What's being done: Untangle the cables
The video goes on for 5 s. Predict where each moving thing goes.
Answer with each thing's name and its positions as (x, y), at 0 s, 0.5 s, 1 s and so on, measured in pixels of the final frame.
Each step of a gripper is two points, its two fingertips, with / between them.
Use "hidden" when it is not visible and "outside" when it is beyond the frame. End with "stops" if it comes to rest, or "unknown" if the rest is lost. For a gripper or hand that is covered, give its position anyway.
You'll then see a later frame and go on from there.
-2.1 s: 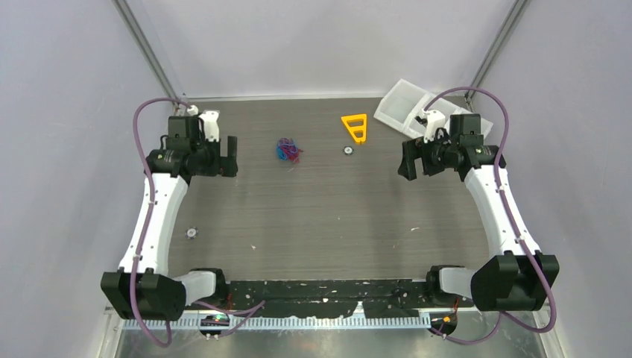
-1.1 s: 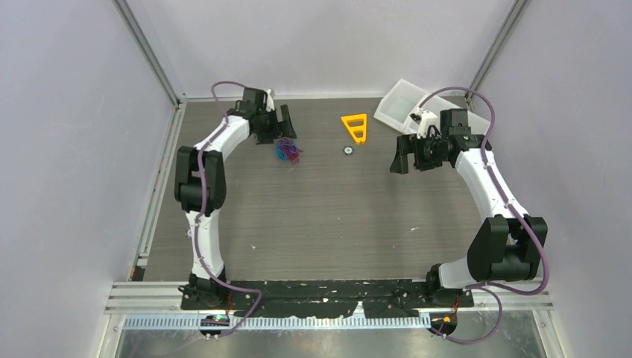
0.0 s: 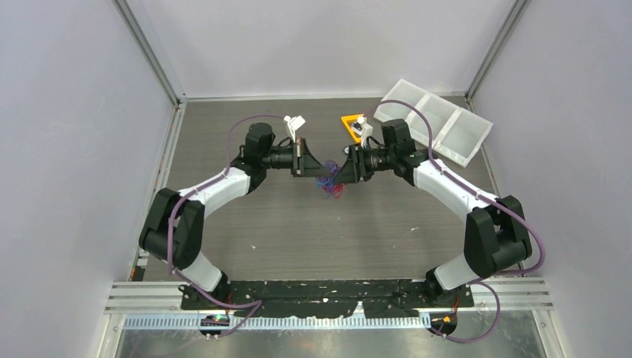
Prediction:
blue cable: (327, 182) (336, 171) (346, 176) (348, 188) (333, 188) (320, 188) (324, 184) (314, 182) (312, 184) (316, 185) (318, 184)
red cable: (334, 185) (335, 174) (327, 180) (325, 190) (313, 195) (302, 200) (308, 200) (304, 200) stops
purple cable: (330, 176) (337, 170) (337, 175) (336, 181) (328, 180) (320, 179) (322, 175) (313, 177) stops
red cable: (334, 184) (346, 173) (353, 180) (355, 189) (339, 186) (324, 182) (328, 182) (319, 181) stops
blue cable: (327, 181) (335, 171) (345, 176) (348, 188) (333, 187) (319, 187) (323, 185) (312, 184) stops
robot's left gripper: (330, 174)/(331, 174) (293, 171)/(293, 170) (248, 181)/(249, 181) (251, 188)/(268, 189) (309, 174)/(320, 192) (316, 186)/(317, 186) (324, 180)/(325, 180) (310, 181)/(310, 181) (310, 184)/(311, 184) (312, 184)/(313, 184) (295, 180)/(310, 186)
robot's right gripper: (335, 180)/(338, 178) (367, 169)/(368, 169) (386, 176)/(387, 175) (369, 182)/(370, 181) (344, 176)/(344, 175) (351, 162)/(364, 154) (331, 170)/(342, 165) (373, 155)/(374, 154) (329, 183)/(339, 173) (322, 175)/(323, 175) (336, 176)/(337, 175)

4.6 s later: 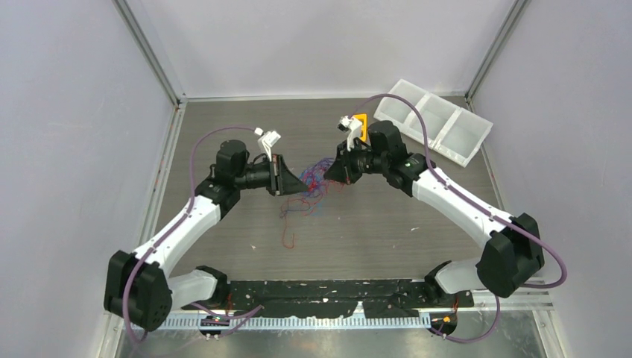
blue cable: (315, 184) (319, 185) (321, 182) (323, 179) (330, 183) (360, 188) (401, 156) (392, 155) (393, 123) (412, 77) (411, 85)
red cable: (299, 207) (304, 204) (307, 199) (304, 194) (297, 195) (292, 203) (275, 202) (276, 205) (283, 206) (287, 206) (288, 208)
purple cable: (312, 179) (312, 183) (312, 180) (308, 174) (295, 178) (278, 185) (261, 183) (263, 186) (274, 184) (283, 182) (283, 185)
red cable: (315, 184) (319, 185) (322, 183) (321, 180) (311, 185) (271, 191) (255, 189) (258, 191) (270, 189) (279, 188) (279, 190)
blue cable: (312, 186) (313, 188) (313, 187) (306, 184) (295, 185) (278, 189) (258, 186) (262, 190) (276, 188) (285, 187) (285, 190)
robot's left gripper: (305, 186)/(307, 186) (297, 179)/(314, 186) (305, 169)/(315, 172) (294, 164)/(294, 164) (261, 174)/(262, 174) (261, 186)/(262, 186) (231, 180)/(232, 180) (242, 184)/(242, 184) (271, 185)/(271, 185) (270, 173)/(271, 173) (269, 183)/(270, 183)
robot's right gripper: (327, 175)/(328, 174) (334, 178)/(335, 177) (322, 181)/(322, 181) (336, 171)/(337, 171) (368, 176)/(369, 176) (390, 176)/(391, 176) (429, 146)/(429, 145) (421, 133)/(422, 133) (412, 107)/(412, 107) (429, 56)/(430, 56) (422, 68)/(422, 68)

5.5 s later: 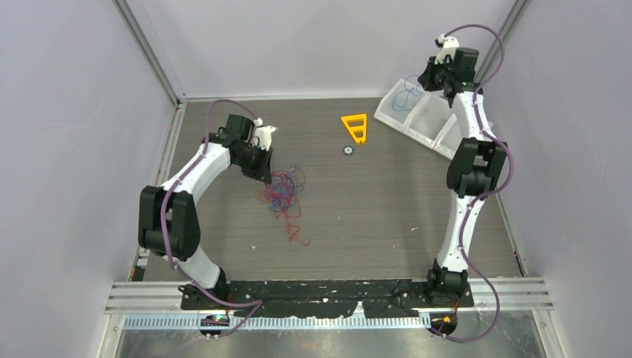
red cable: (288, 211) (290, 212) (296, 209) (298, 209) (297, 210) (295, 207) (294, 196) (293, 185) (292, 193) (294, 199) (298, 197)
purple cable: (283, 187) (289, 185) (293, 185) (293, 186) (290, 186) (286, 187) (281, 189) (275, 191) (278, 192) (288, 193) (296, 194)
red cable: (279, 192) (284, 191) (288, 192) (289, 192) (287, 193) (283, 195) (278, 197) (270, 198) (275, 199) (286, 200) (293, 200)
blue cable: (285, 192) (289, 192) (294, 191) (295, 191) (292, 192) (288, 194) (283, 195) (276, 196) (279, 198) (289, 199) (298, 200)
robot's left gripper: (270, 181)/(271, 181) (277, 179)/(277, 179) (278, 181)/(278, 181) (280, 185)/(280, 184) (277, 183)/(278, 182) (276, 184)/(276, 183) (263, 188)/(264, 188) (252, 196)/(252, 196) (258, 195)/(259, 194) (279, 191)/(279, 191) (285, 186)/(286, 186)
robot's right gripper: (417, 80)/(418, 80) (400, 96)/(418, 93) (353, 165)/(364, 157) (323, 185)/(334, 176) (302, 210)/(313, 201) (298, 222)/(310, 212) (324, 191)/(324, 190) (384, 103)/(385, 103) (330, 180)/(337, 164) (319, 202)/(321, 183) (315, 205)/(316, 189)

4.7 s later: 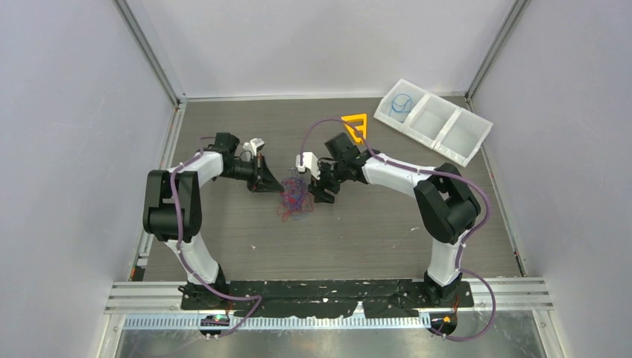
red cable: (296, 198) (301, 196) (312, 195) (334, 175) (313, 175) (306, 140) (336, 103) (387, 92) (416, 103) (429, 102) (442, 93)
purple cable: (293, 194) (297, 194) (294, 193) (329, 170) (300, 184) (304, 189) (301, 190) stops
red cable: (291, 200) (293, 199) (289, 198) (332, 179) (298, 194) stops
blue cable: (295, 200) (299, 200) (295, 199) (332, 176) (301, 186) (299, 202) stops
robot's left gripper: (283, 189)/(284, 189) (286, 186)/(286, 185) (274, 187)/(276, 185) (251, 160)/(270, 169) (293, 143)/(308, 163) (283, 184)/(292, 191) (275, 180)/(291, 189) (270, 165)/(290, 179) (268, 168)/(289, 180) stops
robot's right gripper: (315, 201)/(316, 183) (315, 206)/(316, 197) (322, 191)/(322, 190) (319, 160)/(319, 159) (301, 151)/(302, 150) (309, 92)/(310, 91) (344, 44)/(345, 43) (398, 71)/(399, 71) (437, 78)/(438, 78) (450, 78)/(451, 79) (466, 64)/(467, 65)

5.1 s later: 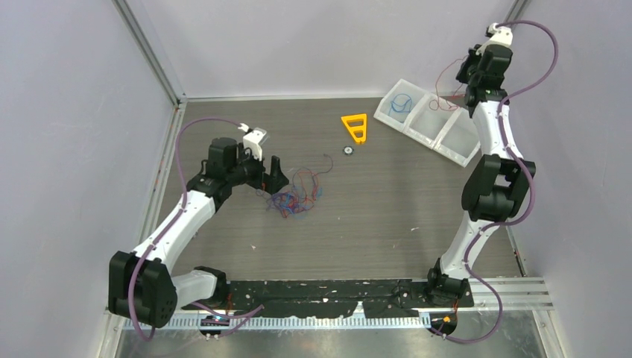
red cable: (447, 90) (437, 101) (432, 110) (433, 117) stops
robot's right gripper: (463, 66)/(464, 66) (447, 85)/(448, 85) (438, 105)/(439, 106) (444, 113)/(445, 113) (446, 120)/(447, 121) (444, 103)/(445, 104) (436, 106)/(436, 106) (430, 105)/(448, 108) (446, 85)/(462, 86) (447, 105)/(459, 107) (449, 107)/(450, 107)

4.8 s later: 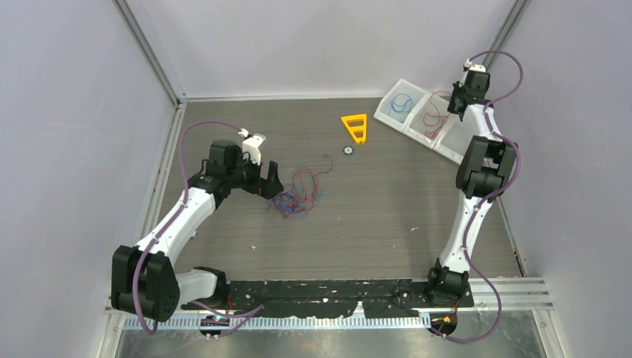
purple cable: (298, 192) (298, 192) (298, 192) (298, 192) (298, 192) (298, 192) (298, 192) (295, 193) (285, 188) (254, 154) (196, 81)
robot's left gripper: (261, 178)/(283, 188) (260, 179)/(283, 188) (260, 180)/(283, 189) (260, 180)/(283, 189) (260, 180)/(282, 189) (262, 178)/(282, 190) (253, 189)/(272, 191) (261, 197)/(269, 197) (257, 175)/(257, 175) (230, 122)/(230, 122) (174, 50)/(175, 51)
robot's right gripper: (450, 107)/(454, 108) (444, 116)/(445, 116) (440, 123)/(441, 123) (432, 127)/(435, 127) (420, 123)/(442, 122) (416, 105)/(441, 98) (344, 164)/(359, 155) (292, 189)/(306, 177) (298, 191)/(307, 181) (309, 193)/(315, 184) (311, 194)/(317, 186)

